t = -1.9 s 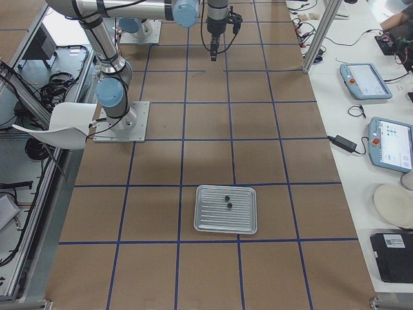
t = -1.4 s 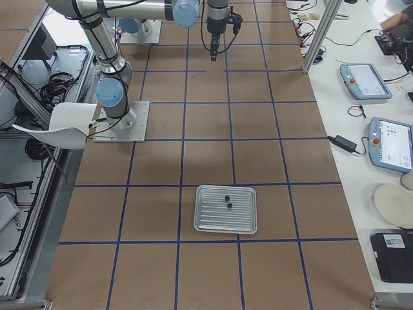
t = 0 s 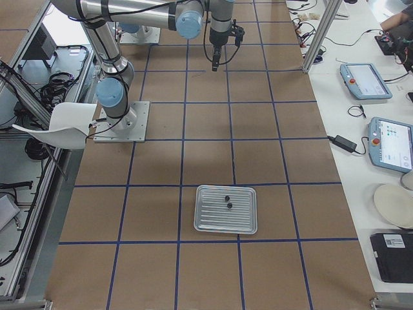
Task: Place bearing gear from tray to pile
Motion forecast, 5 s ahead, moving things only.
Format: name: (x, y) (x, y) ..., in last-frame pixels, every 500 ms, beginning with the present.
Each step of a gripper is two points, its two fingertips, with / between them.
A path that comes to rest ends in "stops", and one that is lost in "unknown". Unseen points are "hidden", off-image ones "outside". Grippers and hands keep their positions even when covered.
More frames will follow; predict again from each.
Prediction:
small black bearing gear: (227, 198) (227, 198) (227, 198) (227, 198) (227, 198) (227, 198) (227, 198) (227, 198) (227, 198) (227, 198) (228, 172)
robot's right gripper: (216, 57)/(214, 71) (218, 76)/(221, 91) (220, 106)/(229, 122) (221, 140)/(234, 155) (222, 167)/(238, 179) (224, 185)/(242, 195) (225, 189)/(240, 197) (224, 193)/(238, 200) (224, 197)/(231, 201) (224, 198)/(229, 201) (224, 172)/(228, 175)

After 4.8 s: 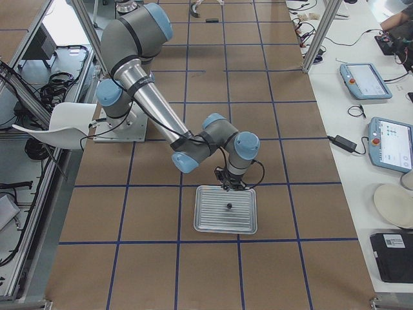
small black bearing gear: (225, 187) (232, 151) (234, 118) (228, 93) (221, 67) (211, 64) (208, 64) hidden hidden hidden (208, 64)
robot's left gripper: outside outside outside outside outside outside outside outside outside/(218, 2) (217, 22)/(219, 31) (211, 48)/(212, 57)
robot's right gripper: (224, 187)/(228, 190) (230, 150)/(233, 154) (236, 107)/(238, 111) (231, 75)/(232, 79) (222, 62)/(222, 65) (210, 62)/(211, 65) (208, 57)/(209, 65) (223, 57)/(224, 69) (233, 76)/(234, 89) (232, 108)/(233, 123) (227, 144)/(229, 161)

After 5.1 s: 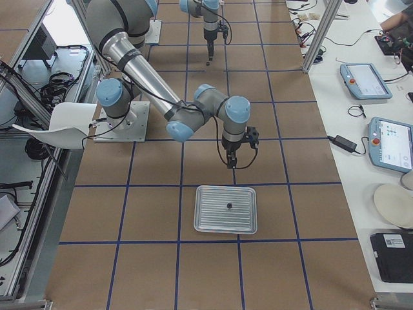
small black bearing gear: (208, 64) (208, 64) (208, 63) (209, 61) (210, 59) (213, 41) (216, 20) (214, 17) (212, 14) (211, 12) hidden
small black bearing gear: (230, 206) (230, 206) (230, 206) (230, 206) (230, 206) (230, 206) (230, 206) (236, 169) (243, 131) (246, 95) (237, 64)
robot's left gripper: (210, 50)/(211, 59) (207, 57)/(207, 65) (207, 59)/(208, 67) (208, 63)/(208, 66) (213, 54)/(213, 57) (217, 34)/(217, 37) (216, 19)/(216, 21) (211, 11)/(211, 14) (211, 8)/(211, 11) (213, 2)/(214, 9) outside/(223, 1)
robot's right gripper: (227, 149)/(230, 166) (230, 177)/(234, 194) (231, 190)/(234, 205) (231, 196)/(233, 210) (229, 199)/(232, 212) (229, 203)/(230, 209) (227, 203)/(228, 208) (233, 173)/(234, 177) (245, 130)/(246, 134) (247, 92)/(247, 96) (238, 62)/(237, 65)

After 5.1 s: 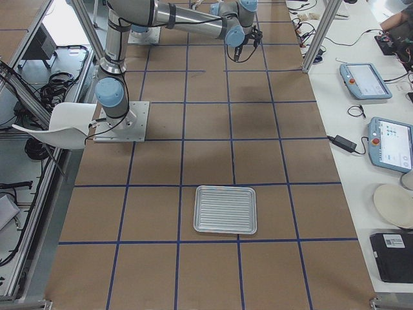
small black bearing gear: (236, 60) (222, 57) (216, 61) (210, 66) stops
robot's left gripper: outside outside outside outside outside outside/(219, 6) (217, 31)/(218, 40) (214, 49)/(215, 59) (213, 55)/(214, 66) (211, 60)/(212, 70) (211, 65)/(211, 69)
robot's right gripper: (236, 59)/(236, 62) (222, 55)/(221, 58) (212, 63)/(211, 66) (212, 60)/(210, 67) (222, 51)/(218, 63) (225, 50)/(222, 63) (223, 49)/(221, 61) (220, 53)/(219, 66) (219, 50)/(217, 63) stops

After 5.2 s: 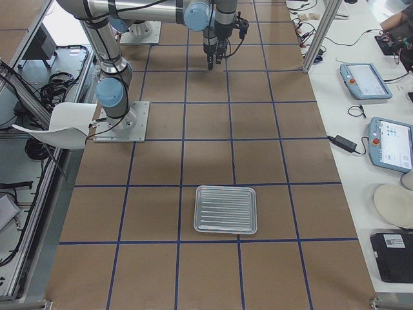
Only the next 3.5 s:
robot's left gripper: (210, 66)/(210, 70) (213, 61)/(213, 63) (221, 37)/(222, 40) (221, 16)/(221, 18) (212, 10)/(212, 12) (209, 10)/(209, 12) (213, 3)/(212, 9) outside
robot's right gripper: (220, 50)/(218, 63) (219, 51)/(218, 64) (219, 50)/(218, 63) (220, 50)/(218, 63) (220, 46)/(219, 59) (220, 47)/(219, 59) (219, 44)/(217, 56) (218, 42)/(216, 55)

